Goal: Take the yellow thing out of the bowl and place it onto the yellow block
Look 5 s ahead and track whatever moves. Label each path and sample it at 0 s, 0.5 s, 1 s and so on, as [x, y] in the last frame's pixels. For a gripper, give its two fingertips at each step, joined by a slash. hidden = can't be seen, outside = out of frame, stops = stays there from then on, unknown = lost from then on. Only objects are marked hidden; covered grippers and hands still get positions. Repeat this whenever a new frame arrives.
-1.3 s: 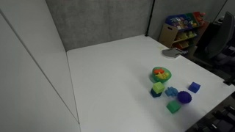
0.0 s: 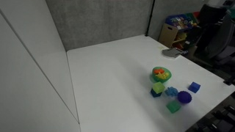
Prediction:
yellow spiky toy: [160, 76] [160, 76] [160, 76] [160, 76] [160, 76] [160, 76] [161, 74] [161, 72] [165, 73] [167, 76] [166, 80]
gripper: [193, 43]/[186, 48] [174, 53]/[165, 57] [168, 61]/[158, 64] [167, 68]/[157, 70] [168, 73]/[157, 74] [168, 77]/[157, 77] [164, 78]/[157, 78] [163, 74]/[158, 74] [168, 75]/[162, 75] [169, 78]/[164, 79] [168, 81]/[163, 83]

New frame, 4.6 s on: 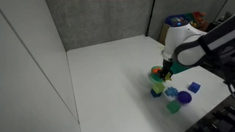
yellow spiky toy: [167, 77] [166, 79] [163, 78] [160, 79] [158, 79] [156, 79] [156, 80] [157, 80] [155, 80] [149, 80] [145, 80]
gripper: [169, 78]/[164, 80] [168, 81]/[163, 83] [164, 79]/[159, 81] [163, 81]/[158, 84] [161, 82]/[156, 85] [161, 81]/[156, 84] [161, 81]/[156, 84] [161, 82]/[157, 85] [165, 82]/[157, 87] [167, 83]/[157, 89] [172, 80]/[162, 86]

